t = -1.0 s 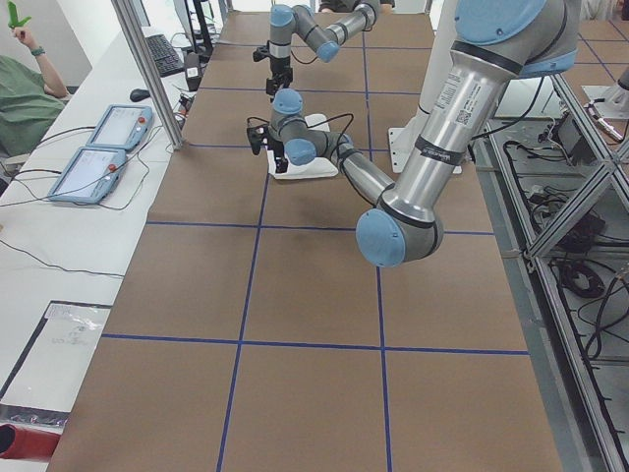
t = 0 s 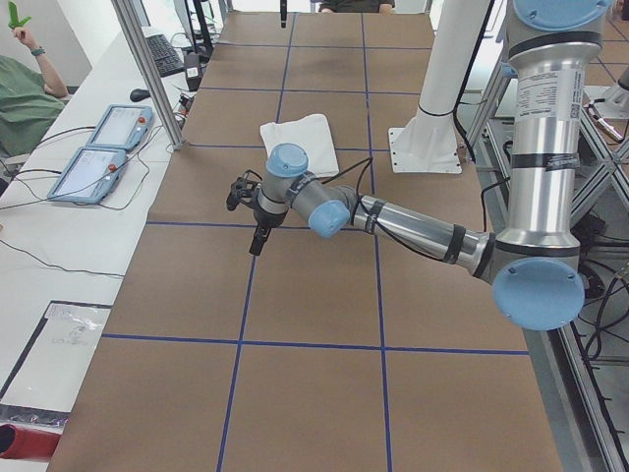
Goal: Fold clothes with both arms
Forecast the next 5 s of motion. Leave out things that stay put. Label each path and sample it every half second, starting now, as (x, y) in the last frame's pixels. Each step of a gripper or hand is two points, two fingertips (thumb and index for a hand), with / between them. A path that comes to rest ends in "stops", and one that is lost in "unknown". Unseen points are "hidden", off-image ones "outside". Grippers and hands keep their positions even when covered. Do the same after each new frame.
green handheld tool: (16, 18) (16, 18) (16, 18) (16, 18) (16, 18) (16, 18) (15, 18) (15, 18) (14, 27) (15, 37) (20, 50)
hand on the left: outside outside outside outside outside outside outside (19, 48)/(24, 42) (17, 38)/(17, 30) (16, 33)/(14, 25) (24, 49)/(26, 41)
hand on the right: (14, 32)/(17, 28) (14, 32)/(17, 28) (14, 32)/(17, 28) (14, 32)/(17, 28) (14, 32)/(17, 28) (14, 32)/(17, 28) (14, 32)/(17, 28) (14, 33)/(17, 28) (16, 40)/(16, 34) (17, 46)/(15, 41) (18, 53)/(14, 51)
robot's left gripper: (254, 255)/(266, 230) (263, 297)/(280, 271) (267, 319)/(284, 292) (283, 328)/(295, 297) (286, 331)/(298, 299) (283, 343)/(296, 310) (284, 345)/(297, 311) (285, 343)/(295, 309) stops
robot's right gripper: (286, 27)/(285, 18) (309, 14)/(306, 5) (313, 14)/(309, 6) (313, 10)/(311, 2) (314, 3)/outside stops

